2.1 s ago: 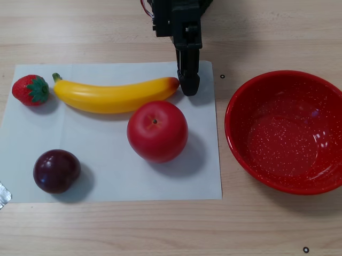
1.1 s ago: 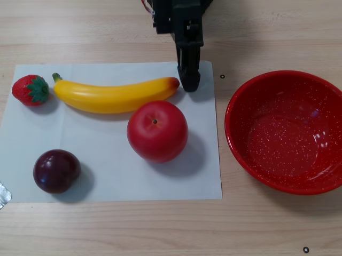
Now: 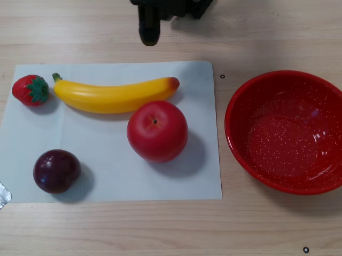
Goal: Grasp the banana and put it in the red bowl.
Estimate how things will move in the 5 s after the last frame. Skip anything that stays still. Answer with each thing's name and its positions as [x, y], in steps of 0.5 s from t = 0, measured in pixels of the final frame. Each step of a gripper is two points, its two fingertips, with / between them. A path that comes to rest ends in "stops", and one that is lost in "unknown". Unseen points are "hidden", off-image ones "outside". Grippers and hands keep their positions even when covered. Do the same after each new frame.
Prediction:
yellow banana: [116, 98] [116, 98] [116, 98] [116, 98] [116, 98] [116, 98] [118, 98] [114, 86] [97, 57] [120, 55] [199, 59]
black robot gripper: [150, 44]/[151, 40] [122, 41]/[125, 36] [108, 58]/[114, 35] [104, 103]/[115, 45] [110, 124]/[119, 64] [116, 133]/[124, 72] [114, 126]/[121, 84] [110, 113]/[118, 75] [96, 83]/[103, 45] [133, 80]/[129, 42] [235, 74]/[206, 41]

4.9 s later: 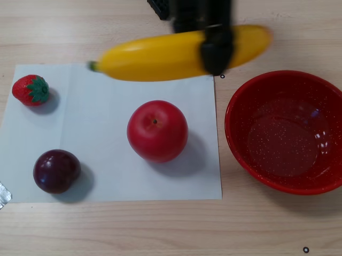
yellow banana: [181, 55] [274, 71] [302, 137] [300, 144] [297, 172] [300, 172] [285, 158] [274, 148] stops
black robot gripper: [216, 72]/[189, 38] [312, 80]/[275, 51] [341, 140]/[303, 115] [335, 148]/[297, 125] [327, 135]/[273, 102] [313, 95]/[288, 81] [287, 57]/[277, 52] [259, 55]/[250, 50] [232, 75]/[225, 70] [206, 95]/[200, 90] [195, 99]/[191, 94]

